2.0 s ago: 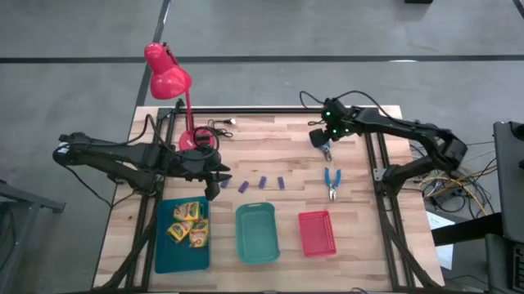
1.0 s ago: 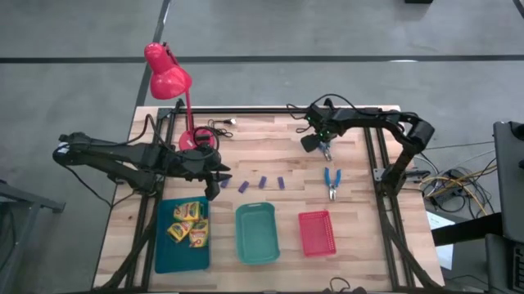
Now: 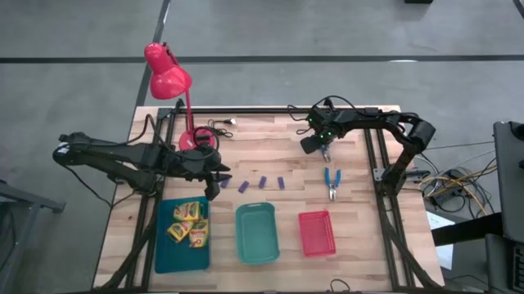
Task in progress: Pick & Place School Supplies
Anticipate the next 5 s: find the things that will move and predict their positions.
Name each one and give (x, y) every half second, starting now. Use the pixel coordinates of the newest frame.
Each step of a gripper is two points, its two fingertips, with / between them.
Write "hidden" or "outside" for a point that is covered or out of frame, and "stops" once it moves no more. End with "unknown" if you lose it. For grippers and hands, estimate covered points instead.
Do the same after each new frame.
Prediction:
blue-handled pliers: (324, 148) (323, 149) (322, 145) (319, 136) (315, 131) (304, 148) (293, 171) (276, 197) (266, 214) (263, 225) (266, 229)
robot's right gripper: (314, 147)/(316, 146) (313, 146)/(316, 145) (313, 145)/(315, 144) (311, 132)/(313, 131) (306, 129)/(307, 128) (296, 148)/(296, 147) (286, 175)/(287, 173) (270, 199)/(271, 197) (260, 209)/(262, 208) (255, 219)/(257, 219) (260, 223)/(262, 222)

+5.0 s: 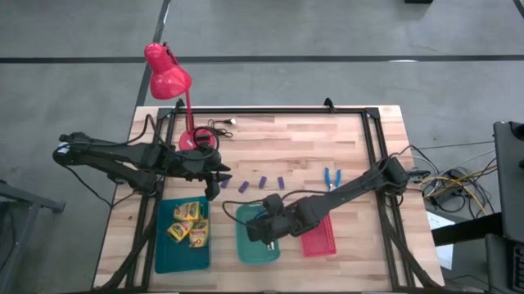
robot's right gripper: (260, 223)/(262, 222) (258, 226)/(261, 225) (256, 226)/(258, 225) (257, 231)/(259, 230) (255, 230)/(257, 229) (253, 230)/(257, 228) (255, 219)/(260, 216) (293, 194)/(299, 191) (313, 180)/(318, 178) (320, 181)/(326, 178) (326, 173)/(331, 172)

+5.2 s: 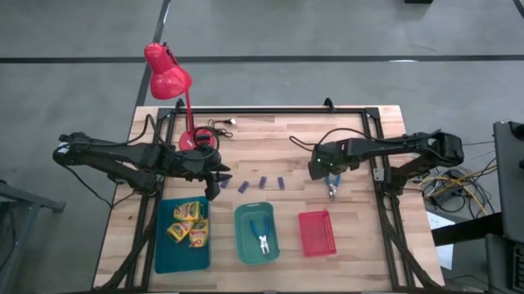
blue-handled pliers: (332, 184) (332, 184) (332, 183) (332, 179) (332, 170) (319, 173) (301, 194) (282, 210) (272, 222) (270, 227) (269, 232)
robot's right gripper: (323, 172)/(329, 171) (322, 176)/(329, 174) (324, 175)/(326, 175) (326, 173)/(328, 173) (321, 162)/(322, 162) (310, 163)/(312, 163) (291, 182)/(293, 182) (272, 197)/(273, 197) (260, 211)/(261, 211) (253, 220)/(255, 220) (258, 227)/(259, 226)

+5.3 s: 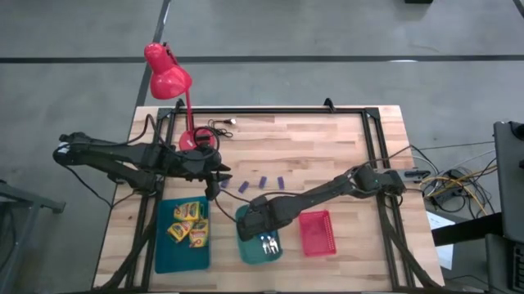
robot's right gripper: (258, 226)/(260, 225) (255, 225)/(259, 223) (254, 221)/(259, 219) (265, 206)/(271, 204) (278, 186)/(283, 184) (283, 180)/(288, 177) (283, 171)/(288, 170) (276, 171)/(283, 169) (276, 178)/(282, 177) stops

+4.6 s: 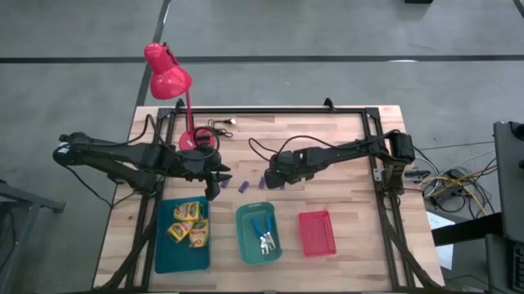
robot's right gripper: (278, 181)/(284, 180) (278, 180)/(284, 178) (276, 181)/(282, 180) (277, 182)/(283, 179) (277, 181)/(283, 179) (278, 183)/(282, 182) (280, 184)/(283, 183) (279, 180)/(282, 179) (282, 173)/(285, 172) (298, 185)/(301, 184) (313, 214)/(316, 214)

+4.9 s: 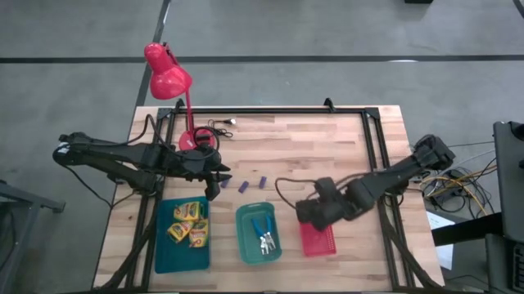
robot's right gripper: (310, 209)/(314, 209) (317, 223)/(320, 223) (315, 227)/(319, 227) (312, 231)/(315, 230) (309, 233)/(312, 232) (306, 232)/(314, 230) (310, 210)/(317, 208) (316, 175)/(322, 169) (315, 161)/(319, 154) (314, 153)/(317, 144) (313, 153)/(315, 144)

